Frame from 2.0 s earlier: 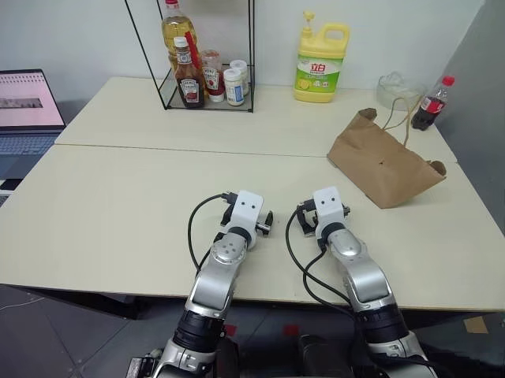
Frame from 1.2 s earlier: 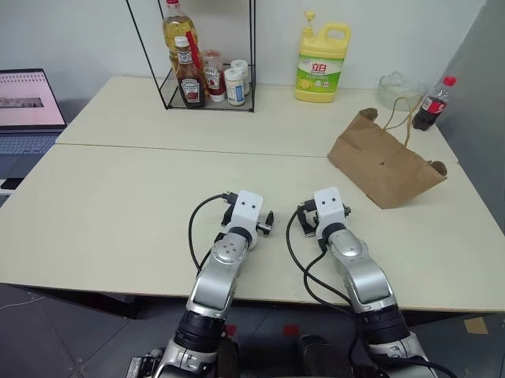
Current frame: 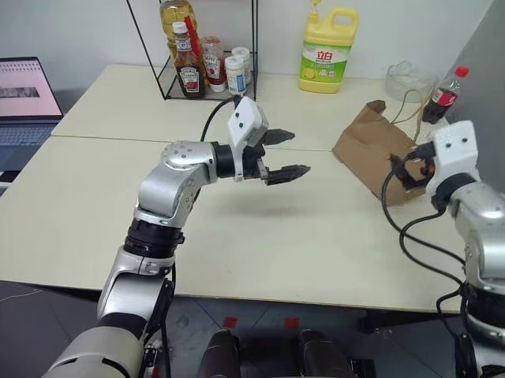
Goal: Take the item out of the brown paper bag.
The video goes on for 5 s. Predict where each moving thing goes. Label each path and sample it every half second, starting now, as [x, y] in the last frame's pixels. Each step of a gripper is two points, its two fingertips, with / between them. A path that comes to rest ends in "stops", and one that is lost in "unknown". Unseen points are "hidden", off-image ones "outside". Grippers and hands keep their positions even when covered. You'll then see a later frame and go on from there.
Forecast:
brown paper bag: [390, 155] [390, 155] [390, 155] [390, 155] [390, 155] [390, 154] [364, 143] [299, 138] [249, 144] [244, 147] [241, 155]
left gripper: [294, 135]/[310, 168] [301, 127]/[316, 162] [301, 123]/[316, 159] [300, 123]/[315, 159] [300, 123]/[315, 159] [299, 122]/[314, 158] [276, 133]/[296, 165] [234, 159]/[263, 179] [208, 176]/[241, 191] [204, 173]/[237, 188] [197, 165]/[230, 182]
right gripper: [391, 157]/[431, 154] [400, 130]/[432, 120] [393, 111]/[425, 104] [393, 102]/[422, 95] [392, 97]/[412, 92] [403, 96]/[407, 94] [361, 83]/[364, 80] [289, 80]/[291, 76] [237, 82]/[239, 79] [226, 88]/[232, 83] [226, 105]/[246, 92]

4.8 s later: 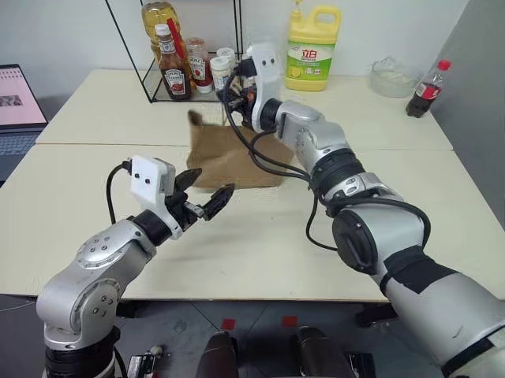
brown paper bag: [240, 154] [242, 156] [244, 156] [244, 158] [247, 164] [254, 186] [253, 205] [248, 205] [245, 198] stops
left gripper: [202, 169]/[235, 185] [190, 159]/[223, 177] [178, 111]/[208, 127] [192, 108]/[212, 123] [212, 142]/[223, 151] [228, 195]/[235, 199] [234, 229]/[239, 233] [232, 220]/[232, 237] [229, 195]/[223, 233] [237, 210]/[222, 245] [242, 198]/[234, 215]
right gripper: [217, 95]/[237, 84] [239, 120]/[260, 105] [271, 158]/[295, 137] [291, 180]/[316, 158] [309, 175]/[336, 159] [330, 166]/[358, 155] [338, 163]/[365, 155] [334, 164]/[361, 155] [329, 164]/[355, 154] [316, 228]/[329, 199] [306, 263]/[310, 224]

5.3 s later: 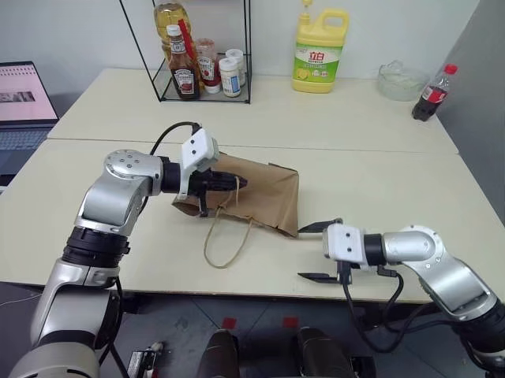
brown paper bag: [243, 193] [243, 187] [244, 184] [246, 183] [249, 184] [252, 186] [260, 184] [259, 184] [257, 184] stops
left gripper: [246, 181]/[246, 184] [256, 165]/[256, 169] [259, 162]/[259, 165] [257, 156]/[257, 159] [250, 139]/[251, 142] [241, 111]/[242, 114] [241, 102]/[241, 106] [241, 103]/[242, 106] [241, 104]/[242, 107] [247, 103]/[248, 106] [247, 101]/[248, 105]
right gripper: [297, 274]/[298, 231] [269, 257]/[267, 219] [239, 253]/[233, 228] [239, 243]/[237, 233] [258, 245]/[257, 241] [284, 250]/[283, 246] [300, 243]/[299, 240] [286, 228]/[289, 220] [267, 209]/[276, 194] [241, 194]/[243, 190] [244, 198]/[249, 189]

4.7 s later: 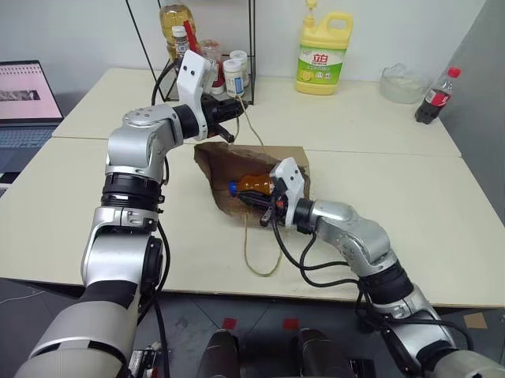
brown paper bag: [255, 183] [253, 182] [254, 182] [254, 181] [254, 175] [254, 170] [254, 167] [254, 164] [254, 163] [256, 160] [249, 149]
orange soda bottle: [265, 187] [264, 187] [262, 188] [262, 187] [261, 181] [280, 177] [324, 182] [368, 186] [377, 187] [382, 185] [377, 187]
left gripper: [247, 102]/[248, 106] [248, 101]/[249, 104] [250, 102]/[251, 106] [251, 103]/[252, 106] [246, 103]/[247, 106] [241, 103]/[241, 106] [240, 104]/[241, 107] [240, 105]/[241, 108] [239, 106]/[240, 109] [223, 93]/[227, 98] [187, 69]/[214, 84]
right gripper: [237, 195]/[239, 192] [249, 200]/[255, 187] [255, 203]/[261, 179] [258, 202]/[264, 175] [258, 196]/[266, 170] [275, 194]/[288, 164] [317, 194]/[330, 170] [359, 194]/[372, 175] [362, 195]/[383, 169] [349, 165]/[372, 138] [342, 162]/[369, 139]

